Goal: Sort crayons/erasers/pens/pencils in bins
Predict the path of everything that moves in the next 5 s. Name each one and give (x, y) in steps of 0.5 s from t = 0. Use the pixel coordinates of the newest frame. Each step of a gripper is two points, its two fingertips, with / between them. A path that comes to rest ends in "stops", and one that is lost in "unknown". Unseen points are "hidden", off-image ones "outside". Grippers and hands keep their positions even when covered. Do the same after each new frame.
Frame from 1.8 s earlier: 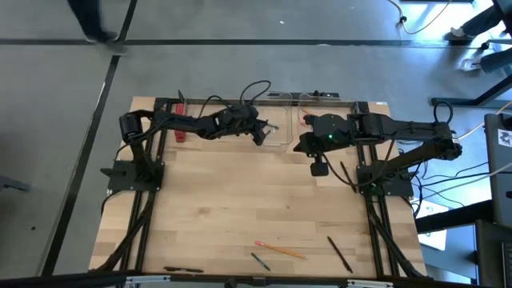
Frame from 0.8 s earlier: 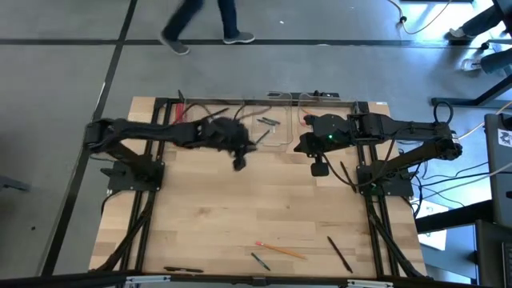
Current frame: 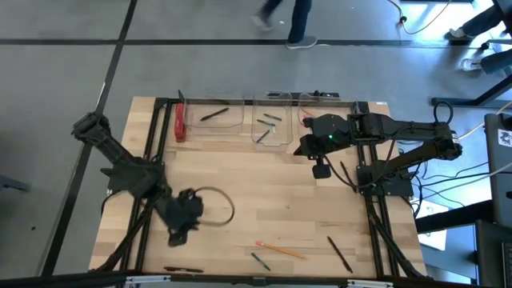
black pen: (183, 270) (183, 270) (183, 270) (183, 270) (183, 270) (183, 270) (183, 269) (183, 267) (183, 264) (187, 260) (202, 246)
robot's left gripper: (199, 225)/(198, 229) (179, 256)/(178, 261) (181, 267)/(180, 271) (184, 266)/(184, 270) (184, 268)/(184, 272) (185, 268)/(185, 272) (186, 268)/(185, 272) (186, 260)/(186, 264) (187, 259)/(187, 261) (190, 258)/(190, 259) (204, 247)/(205, 248)
robot's right gripper: (294, 155)/(294, 155) (294, 155)/(294, 155) (293, 151)/(293, 151) (293, 149)/(293, 149) (293, 158)/(293, 158) (294, 173)/(294, 172) stops

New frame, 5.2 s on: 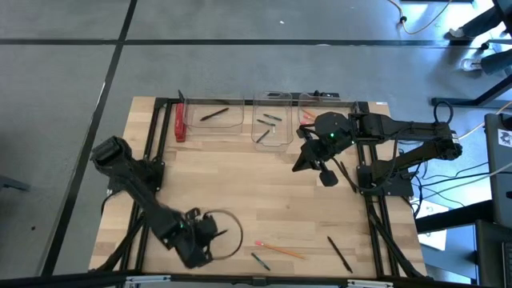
black pen: (210, 238) (220, 192) (221, 134) (217, 104) (217, 113) (220, 118) stops
robot's left gripper: (212, 238)/(212, 238) (222, 193)/(222, 194) (222, 137)/(222, 137) (221, 101)/(221, 102) (223, 109)/(223, 110) (223, 119)/(223, 119) (222, 118)/(224, 121) (222, 110)/(225, 113) (234, 139)/(236, 144) (236, 193)/(235, 199) (234, 209)/(233, 215)
robot's right gripper: (293, 171)/(293, 171) (290, 159)/(290, 159) (290, 149)/(290, 149) (291, 132)/(291, 131) (291, 132)/(291, 131) (291, 132)/(291, 131) (291, 132)/(291, 131) (291, 132)/(292, 131) (315, 147)/(315, 147) (312, 180)/(312, 180) (302, 203)/(302, 202)

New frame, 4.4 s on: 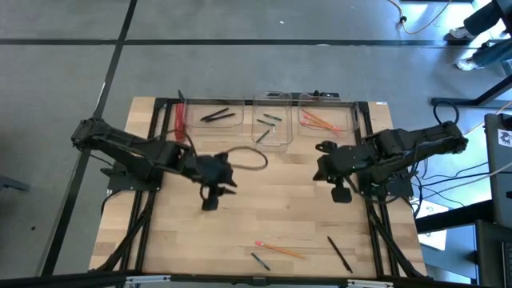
robot's left gripper: (236, 187)/(235, 192) (234, 209)/(232, 214) (233, 208)/(234, 213) (224, 221)/(225, 226) (221, 219)/(221, 225) stops
robot's right gripper: (314, 180)/(314, 179) (307, 198)/(307, 198) (284, 206)/(284, 206) (267, 219)/(267, 219) (263, 226)/(262, 220) (259, 240)/(256, 230) (257, 247)/(255, 238) (257, 248)/(256, 239) (259, 246)/(258, 237) (259, 240)/(259, 239) (259, 240)/(259, 239)

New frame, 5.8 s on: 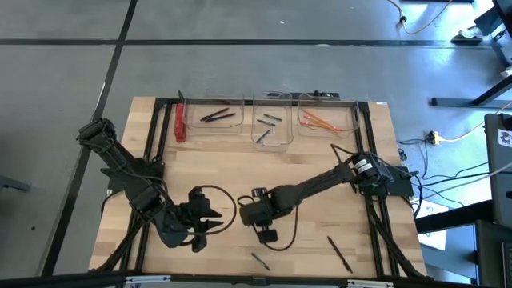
orange pencil: (277, 226) (279, 198) (296, 159) (317, 128) (327, 123) (329, 116) (328, 112) stops
robot's left gripper: (222, 217)/(222, 223) (218, 216)/(218, 222) (218, 209)/(219, 215) (229, 178)/(231, 183) (241, 141)/(244, 146) (245, 129)/(249, 134) (247, 132)/(250, 137) (247, 132)/(250, 137) (244, 147)/(247, 152) (239, 180)/(240, 185) (235, 205)/(234, 211)
robot's right gripper: (258, 221)/(257, 220) (258, 189)/(258, 187) (267, 154)/(268, 152) (290, 115)/(291, 113) (305, 105)/(305, 103) (308, 105)/(308, 103) (306, 106)/(307, 105) (306, 108)/(308, 103) (304, 116)/(305, 109) (294, 166)/(292, 157) (290, 198)/(289, 189)

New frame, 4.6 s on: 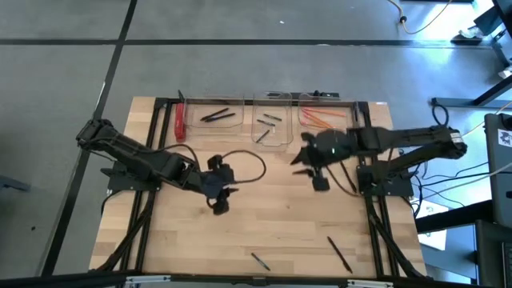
robot's left gripper: (237, 184)/(238, 189) (235, 207)/(233, 213) (247, 232)/(245, 238) (253, 248)/(249, 253) (260, 254)/(256, 259) (256, 258)/(253, 263) (262, 257)/(258, 261) (261, 256)/(258, 260) stops
robot's right gripper: (293, 172)/(291, 164) (291, 199)/(290, 190) (293, 204)/(291, 195) stops

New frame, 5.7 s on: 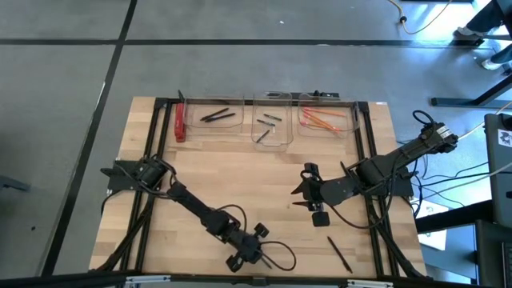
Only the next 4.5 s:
green crayon: (263, 260) (264, 254) (265, 248) (269, 220) (272, 173) (268, 132) (268, 125) (270, 131) (272, 142) (273, 146)
robot's left gripper: (260, 254)/(259, 256) (258, 255)/(258, 256) (260, 249)/(260, 250) (264, 222)/(264, 223) (270, 176)/(270, 176) (265, 125)/(266, 125) (266, 126)/(266, 127) (266, 126)/(266, 127) (265, 124)/(267, 127) (267, 132)/(268, 135)
robot's right gripper: (293, 204)/(292, 195) (293, 204)/(292, 195) (294, 203)/(292, 194) (300, 200)/(298, 191) (308, 180)/(307, 170) (304, 150)/(307, 141) (304, 137)/(308, 129) (305, 131)/(309, 123) (306, 134)/(310, 126) (337, 155)/(343, 151)

